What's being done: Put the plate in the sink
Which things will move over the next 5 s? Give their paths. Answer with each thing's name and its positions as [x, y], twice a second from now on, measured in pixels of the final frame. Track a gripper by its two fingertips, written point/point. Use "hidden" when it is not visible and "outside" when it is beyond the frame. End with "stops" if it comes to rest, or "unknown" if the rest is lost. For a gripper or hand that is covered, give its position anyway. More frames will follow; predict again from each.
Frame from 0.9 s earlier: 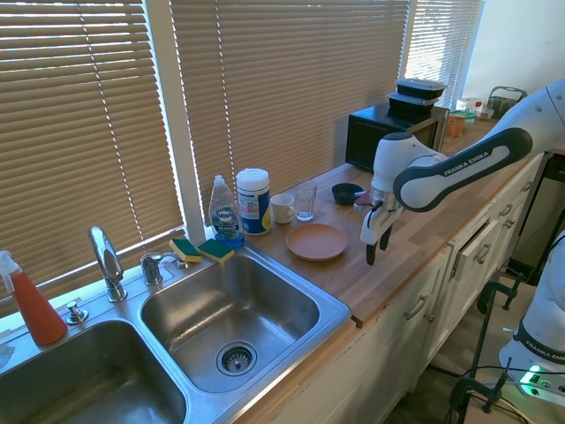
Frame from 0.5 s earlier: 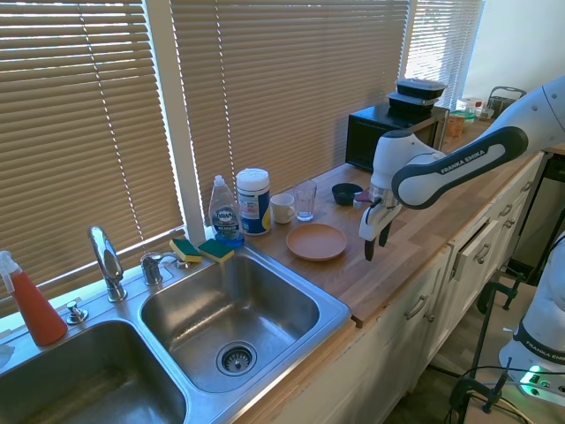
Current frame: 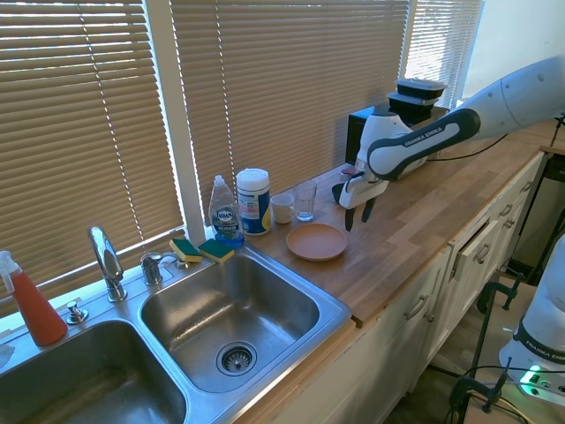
orange plate: [316, 242] [316, 242] [316, 242] [316, 242] [316, 242] [317, 242] [319, 242] [308, 238] [259, 283] [230, 326] [227, 356]
robot gripper: [349, 231]/[364, 223] [331, 229]/[346, 223] [325, 235]/[340, 229] [324, 237]/[336, 231] [328, 237]/[335, 232] [333, 235]/[335, 232] [335, 231]/[336, 229] [325, 226]/[326, 224] [278, 262]/[280, 259] [249, 300]/[251, 297] [243, 326]/[247, 322]

